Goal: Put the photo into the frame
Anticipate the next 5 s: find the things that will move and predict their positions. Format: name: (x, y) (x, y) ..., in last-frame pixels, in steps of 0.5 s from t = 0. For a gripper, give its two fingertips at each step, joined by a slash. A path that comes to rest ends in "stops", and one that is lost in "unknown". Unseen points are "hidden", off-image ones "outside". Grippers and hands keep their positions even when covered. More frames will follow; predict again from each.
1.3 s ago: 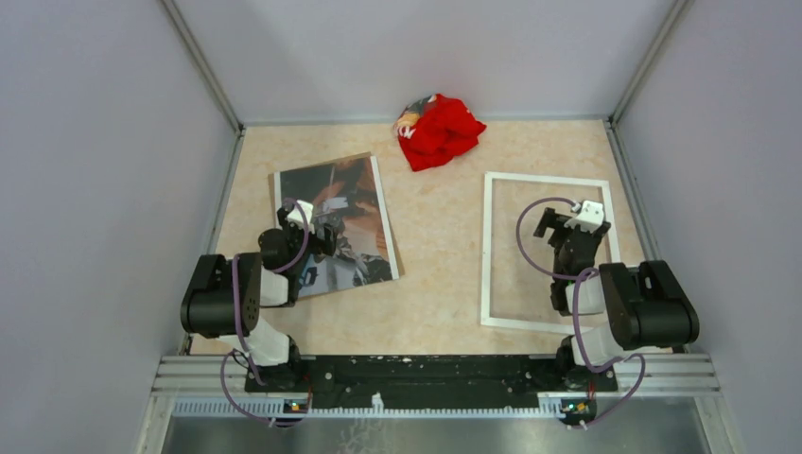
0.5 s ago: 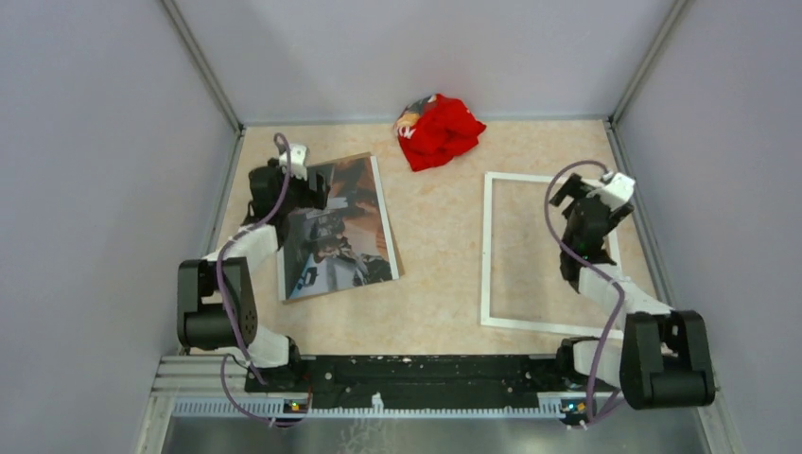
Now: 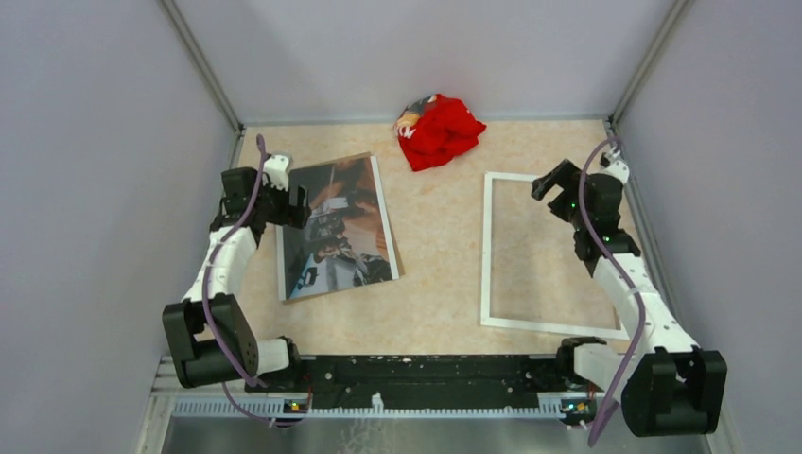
wooden picture frame: (550, 250) (548, 249) (547, 249) (545, 248) (497, 218) (453, 209) (435, 214) (425, 218) (432, 218) (441, 227) (454, 229)
robot's left gripper: (278, 203)/(309, 211) (272, 207)/(303, 214) (280, 211)/(309, 220) (284, 214)/(312, 223) (300, 214)/(326, 226) (333, 204)/(357, 222) (338, 195)/(363, 214) (372, 164)/(397, 185) (389, 153)/(416, 175) (398, 153)/(424, 175) (390, 155)/(418, 176)
robot's right gripper: (535, 182)/(563, 200) (474, 220)/(508, 225) (478, 242)/(504, 245) (480, 247)/(483, 247) (443, 206)/(447, 207) (412, 181)/(416, 183) (401, 184)/(404, 186) (406, 187)/(409, 192) (411, 173)/(429, 188) (423, 186)/(450, 191) (458, 191)/(467, 192)

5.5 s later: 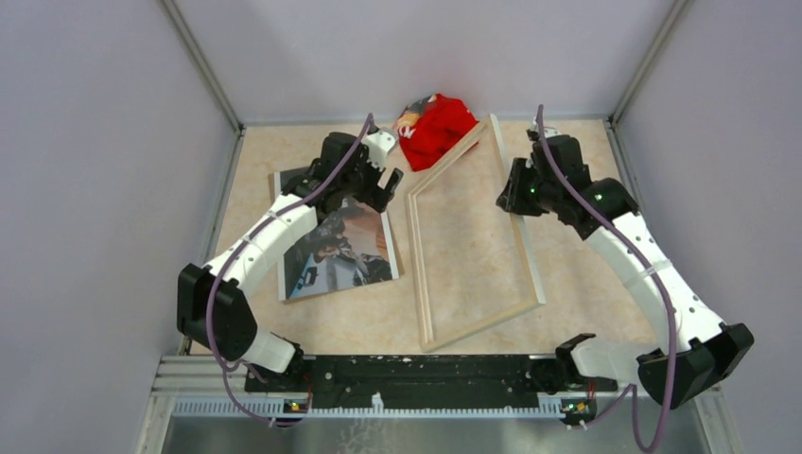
wooden picture frame: (467, 235) (459, 256) (466, 249) (477, 245) (479, 245) (481, 244) (483, 244) stops
robot's left gripper: (364, 175)/(392, 195) (358, 180)/(386, 201) (356, 182)/(384, 204) (352, 183)/(380, 205) (342, 183)/(370, 204) (308, 178)/(338, 193) (269, 200)/(298, 210) (266, 220)/(295, 229) (246, 213)/(276, 221) (221, 207)/(252, 213) (223, 213)/(254, 217)
robot's right gripper: (501, 202)/(508, 203) (519, 249)/(526, 249) (524, 250)/(530, 249) (541, 243)/(552, 238) (524, 238)/(557, 228) (415, 220)/(449, 211) (404, 242)/(422, 239) (418, 235)/(439, 232) (390, 193)/(425, 184) (390, 224)/(421, 211) (362, 207)/(393, 202)

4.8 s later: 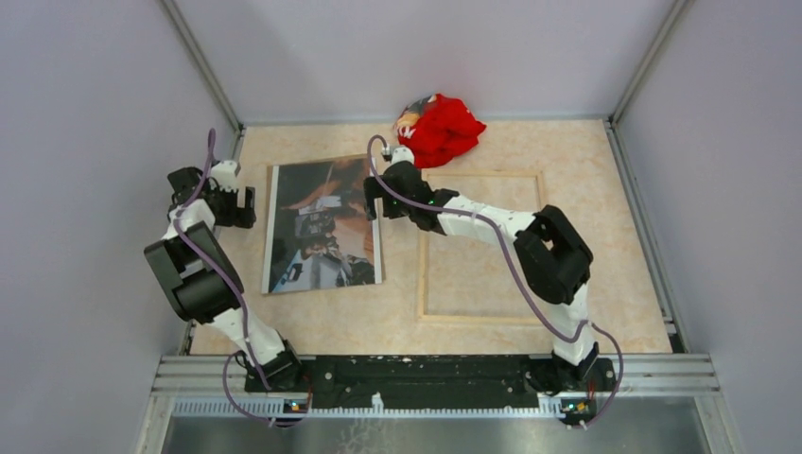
photo on backing board: (323, 223) (326, 222) (328, 221) (326, 224) (327, 231) (329, 238) stops
robot's left gripper: (223, 214)/(254, 218) (232, 214)/(262, 219) (241, 209)/(271, 215) (242, 209)/(272, 215) (242, 211)/(272, 217) (247, 204)/(278, 210) (260, 207)/(290, 213) (268, 210)/(298, 217) (272, 211)/(301, 218) (274, 213)/(303, 220) (277, 216)/(305, 222)
robot's right gripper: (366, 208)/(398, 202) (370, 213)/(400, 212) (360, 217)/(385, 220) (358, 219)/(381, 223) (355, 247)/(380, 249) (368, 235)/(392, 241) (363, 228)/(386, 235) (362, 225)/(385, 231) (351, 217)/(372, 225) (349, 216)/(362, 223) (357, 227)/(357, 228)

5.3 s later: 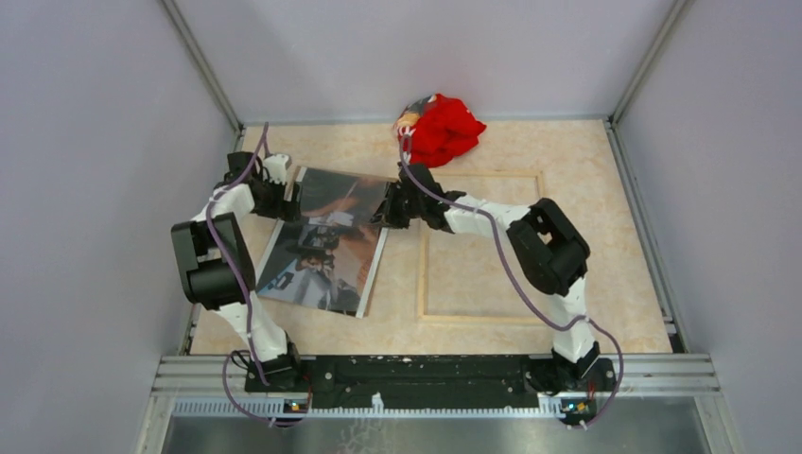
wooden picture frame: (487, 243) (487, 243) (487, 243) (487, 243) (485, 243) (480, 246) (472, 251) stops
clear plastic sheet: (327, 236) (407, 222) (487, 209) (504, 218) (494, 221) (482, 230) (474, 237) (476, 229) (482, 213) stops
robot's left gripper: (270, 211)/(299, 217) (263, 201)/(292, 208) (275, 205)/(303, 214) (296, 203)/(323, 216) (336, 207)/(360, 222) (402, 217)/(423, 233) (408, 225)/(423, 235) (392, 220)/(410, 231) (386, 232)/(399, 239) stops
robot's right gripper: (369, 222)/(369, 222) (478, 169)/(478, 169) (509, 178)/(509, 178) (516, 190)/(516, 190) (514, 198)/(514, 198) (515, 213)/(515, 213) (515, 219)/(515, 219) (505, 199)/(505, 199) (492, 180)/(492, 180) stops

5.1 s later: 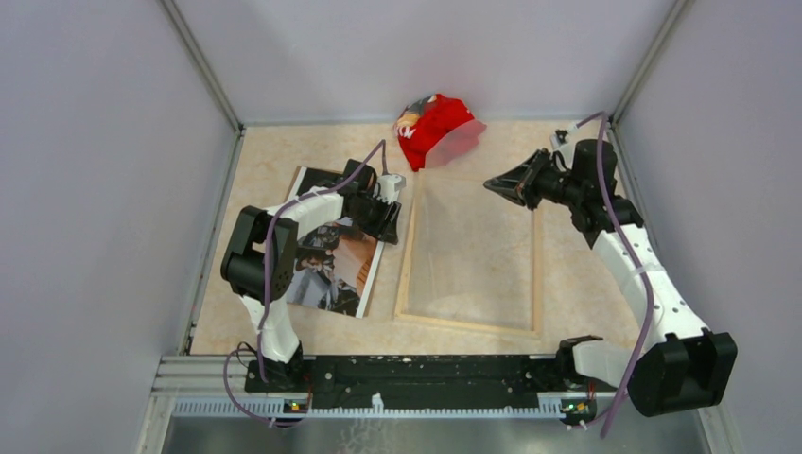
clear plastic sheet: (479, 216) (470, 233) (463, 246) (462, 248) (460, 250) (459, 252) (459, 254) (459, 254) (459, 252) (458, 247) (455, 240)
robot's right gripper: (486, 183)/(486, 183) (488, 200)/(488, 200) (495, 217)/(495, 217) (503, 223)/(503, 223) (503, 227)/(503, 227) (505, 237)/(505, 237) (507, 244)/(507, 244) (503, 246)/(507, 252) (496, 234)/(501, 241) (489, 226)/(491, 229) (483, 207)/(484, 209)

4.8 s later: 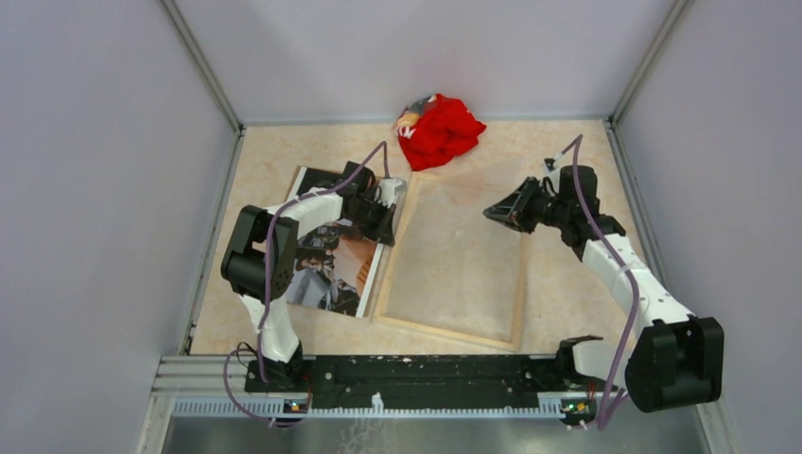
clear plastic sheet: (457, 242) (451, 237) (445, 231) (443, 230) (447, 234) (449, 228) (449, 226) (452, 233) (456, 240) (458, 245) (460, 248)
robot's right gripper: (484, 212)/(486, 214) (469, 205)/(471, 206) (453, 197)/(455, 199) (444, 194)/(445, 195) (456, 201)/(457, 202) (454, 191)/(455, 192) (449, 187)/(449, 187) (465, 200)/(466, 200) (473, 211)/(473, 211) (484, 212)/(484, 212) (485, 223)/(485, 223)

